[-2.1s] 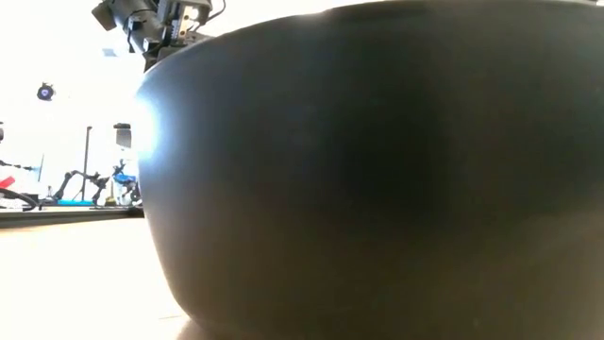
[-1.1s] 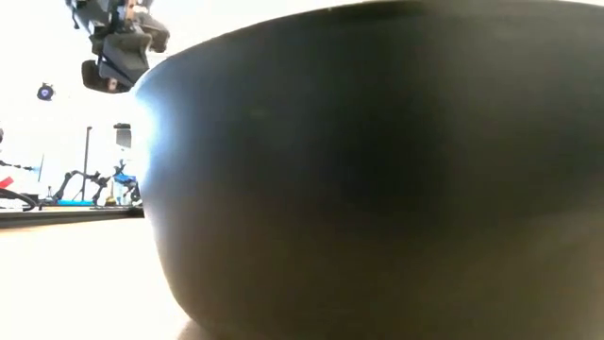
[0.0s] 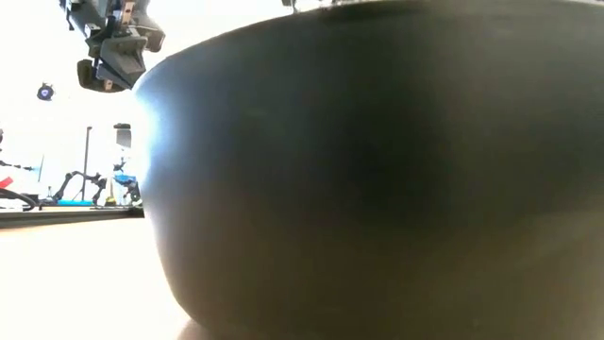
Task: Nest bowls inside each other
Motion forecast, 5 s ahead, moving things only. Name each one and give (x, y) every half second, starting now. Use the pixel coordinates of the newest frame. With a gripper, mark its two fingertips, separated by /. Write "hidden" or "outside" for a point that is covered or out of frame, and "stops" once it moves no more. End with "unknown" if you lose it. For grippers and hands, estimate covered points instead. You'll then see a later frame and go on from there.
black bowl: (425, 172) (425, 172) (425, 172) (425, 172) (425, 172) (425, 172) (425, 172) (425, 172) (425, 172) (427, 163) (436, 120)
left gripper: (139, 89)/(126, 88) (139, 90)/(127, 89) (139, 91)/(127, 90) (139, 91)/(127, 90) (139, 91)/(127, 90) (139, 91)/(127, 90) (139, 91)/(127, 90) (140, 98)/(129, 97) (147, 115)/(135, 113) (144, 117)/(133, 115) (144, 119)/(133, 116)
right gripper: (318, 102)/(330, 106) (303, 103)/(317, 108) (303, 98)/(317, 105) (301, 99)/(312, 105) (292, 103)/(301, 108) (295, 98)/(305, 103) (326, 76)/(335, 83) outside outside outside outside

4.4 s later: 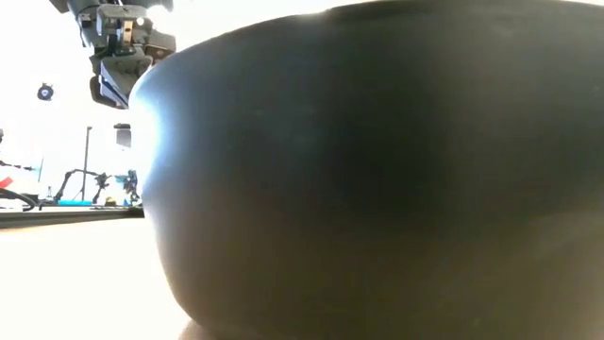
black bowl: (425, 172) (434, 128) (444, 85) (398, 41) (330, 24) (295, 42) (288, 70) (281, 91) stops
left gripper: (144, 117)/(133, 114) (144, 119)/(133, 116) (144, 120)/(132, 117) (142, 123)/(130, 120) (140, 125)/(129, 122) (140, 126)/(128, 123) (140, 127)/(128, 123) (140, 127)/(128, 123) (140, 127)/(128, 123) (128, 133)/(117, 129) (124, 78)/(109, 76)
right gripper: outside outside outside (429, 24)/(444, 42) (368, 29)/(378, 45) (320, 52)/(329, 64) (306, 79)/(315, 89) (293, 96)/(302, 106) (292, 87)/(306, 101) (271, 87)/(285, 99) (265, 95)/(276, 104)

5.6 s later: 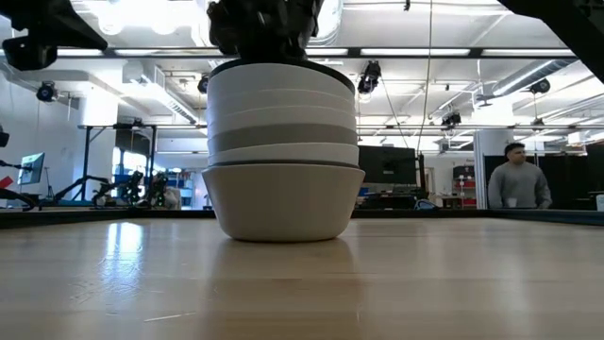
white bowl: hidden hidden hidden hidden hidden hidden hidden (599, 187) (530, 26) (357, 19) (321, 17)
left gripper: (107, 46)/(91, 47) (116, 57)/(100, 57) (119, 62)/(103, 60) (123, 65)/(106, 63) (130, 75)/(114, 73) (134, 80)/(118, 77) (137, 79)/(121, 76) (138, 78)/(122, 76) (147, 75)/(131, 72) (180, 85)/(166, 83) (181, 71)/(165, 70)
right gripper: (262, 99)/(270, 106) (262, 79)/(271, 88) (346, 33)/(354, 29) (513, 32)/(520, 27) outside outside outside outside (568, 28)/(580, 45) (386, 23)/(395, 37) (348, 22)/(357, 35)

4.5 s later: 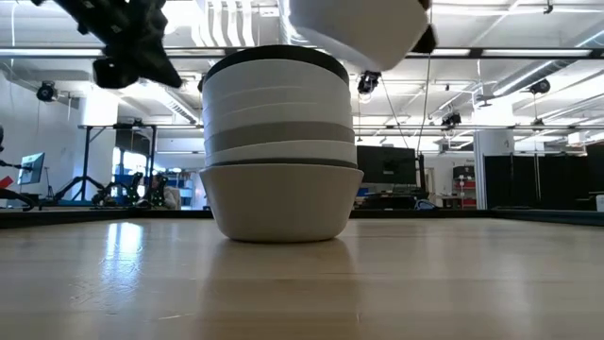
white bowl: (357, 19) (321, 17) (293, 34) (278, 79) (286, 88) (286, 88) (281, 76) stops
left gripper: (180, 85)/(166, 83) (181, 71)/(165, 70) (174, 55)/(157, 54) (155, 34)/(138, 34) (152, 29)/(135, 30) (154, 39)/(137, 39) (154, 38)/(137, 38) (154, 38)/(137, 38) (153, 38)/(136, 39) (144, 28)/(127, 30) outside
right gripper: (386, 23)/(395, 37) (348, 22)/(357, 35) (317, 38)/(326, 50) (298, 78)/(309, 89) (290, 70)/(303, 83) (281, 44)/(290, 41) (272, 80)/(281, 89) (288, 62)/(299, 74) (263, 71)/(273, 81) (257, 84)/(265, 91) outside

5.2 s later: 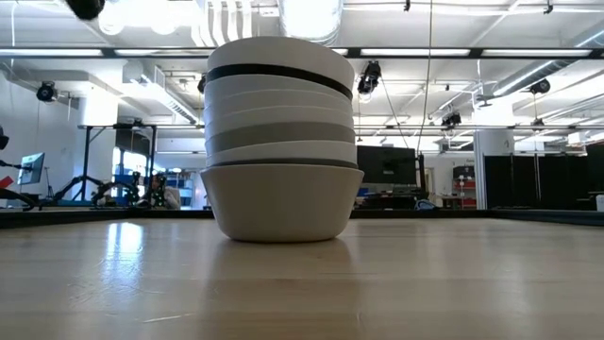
left gripper: outside outside outside outside outside (148, 25)/(127, 38) (154, 57)/(134, 66) (157, 111)/(140, 118) (158, 135)/(141, 139) (157, 141)/(141, 144) (157, 144)/(141, 147)
right gripper: outside outside outside outside outside (484, 23)/(494, 28) (473, 60)/(482, 65) (472, 86)/(480, 90) (472, 92)/(479, 95) stops

